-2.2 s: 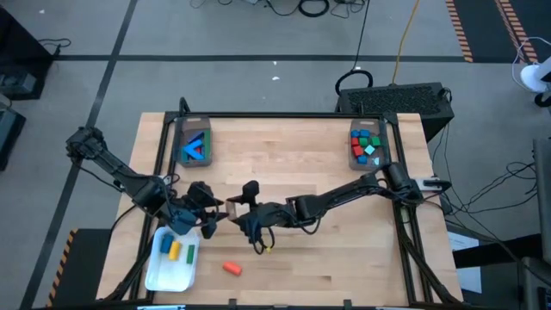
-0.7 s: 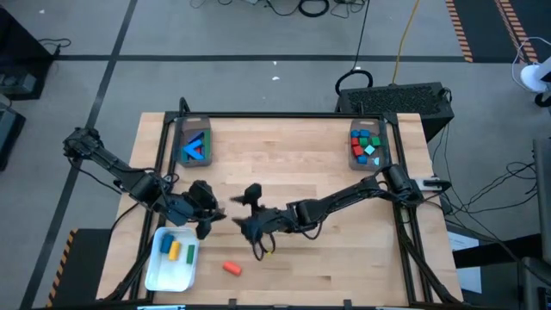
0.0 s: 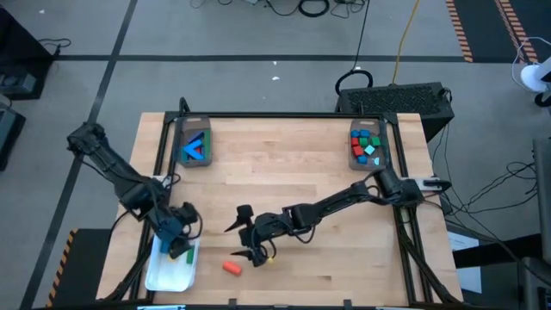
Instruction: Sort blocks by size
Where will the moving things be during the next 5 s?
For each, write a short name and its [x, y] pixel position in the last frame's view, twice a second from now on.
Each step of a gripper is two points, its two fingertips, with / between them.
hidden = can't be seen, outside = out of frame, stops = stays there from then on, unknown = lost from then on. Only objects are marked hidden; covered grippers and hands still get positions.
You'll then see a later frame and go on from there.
red-orange cylinder: [232, 268] [232, 268] [232, 268] [232, 263] [233, 249] [233, 236] [231, 222] [229, 216] [227, 219] [226, 223] [225, 225]
robot's left gripper: [188, 241]/[190, 248] [170, 247]/[174, 254] [169, 245]/[175, 255] [173, 245]/[179, 255] [184, 238]/[188, 250] [198, 227]/[199, 241] [206, 226]/[208, 239] [216, 214]/[219, 227] [224, 212]/[226, 225] [229, 219]/[229, 232] [228, 224]/[228, 231]
robot's right gripper: [230, 251]/[225, 231] [230, 266]/[225, 245] [227, 275]/[222, 256] [230, 269]/[227, 255] [230, 264]/[228, 257] [232, 245]/[231, 238] [231, 221]/[231, 215] [231, 215]/[231, 209] [231, 218]/[231, 212] [229, 222]/[228, 216] [228, 225]/[227, 219]

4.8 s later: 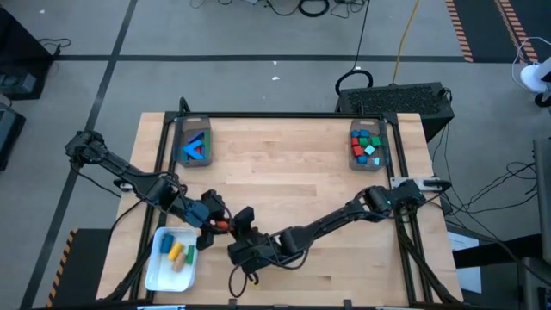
red-orange cylinder: [225, 226] [225, 224] [216, 227] [208, 231] hidden hidden [169, 242] [170, 240] hidden [177, 234] hidden
robot's left gripper: [228, 223]/[228, 232] [228, 223]/[228, 230] [218, 224]/[218, 231] [199, 233]/[200, 240] [183, 233]/[185, 240] [165, 244]/[168, 250] [159, 242]/[162, 249] [167, 238]/[169, 246] [164, 232]/[167, 242] [196, 233]/[198, 243] [183, 226]/[186, 235]
robot's right gripper: [228, 224]/[227, 218] [230, 225]/[229, 219] [242, 238]/[239, 224] [246, 231]/[243, 218] [260, 233]/[256, 220] [263, 232]/[260, 220] [269, 221]/[269, 207] [272, 220]/[272, 207] [270, 214]/[271, 200] [273, 202]/[276, 193] [272, 208]/[272, 208]

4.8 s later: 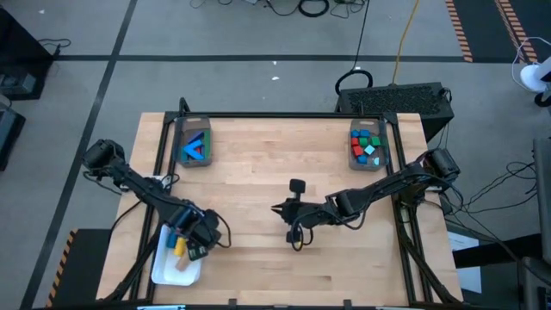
robot's left gripper: [196, 231]/[199, 241] [181, 230]/[183, 240] [212, 214]/[214, 225] [254, 202]/[254, 212] [269, 197]/[269, 200] [260, 190]/[260, 190] [241, 175]/[241, 176] [231, 173]/[231, 173] [230, 174]/[230, 174] [233, 178]/[233, 178] [225, 173]/[225, 173]
robot's right gripper: [272, 207]/[272, 206] [277, 206]/[277, 206] [272, 249]/[272, 249] [290, 240]/[290, 240] [304, 221]/[304, 221] [326, 214]/[326, 214] [340, 197]/[340, 197] [352, 181]/[352, 181] [342, 181]/[342, 181] [338, 179]/[338, 179] [343, 178]/[343, 178]

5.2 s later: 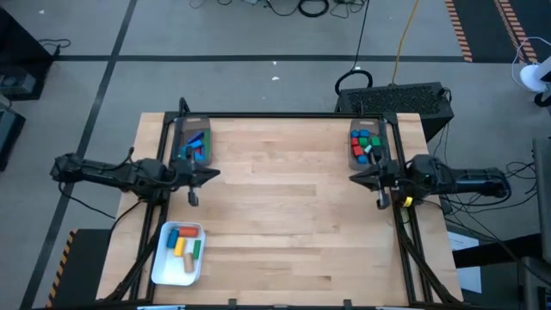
robot's left gripper: [221, 172]/[221, 172] [216, 172]/[216, 172] [214, 172]/[214, 172] [215, 175]/[215, 175] [215, 177]/[215, 177] [216, 181]/[216, 181] [219, 186]/[219, 186] stops

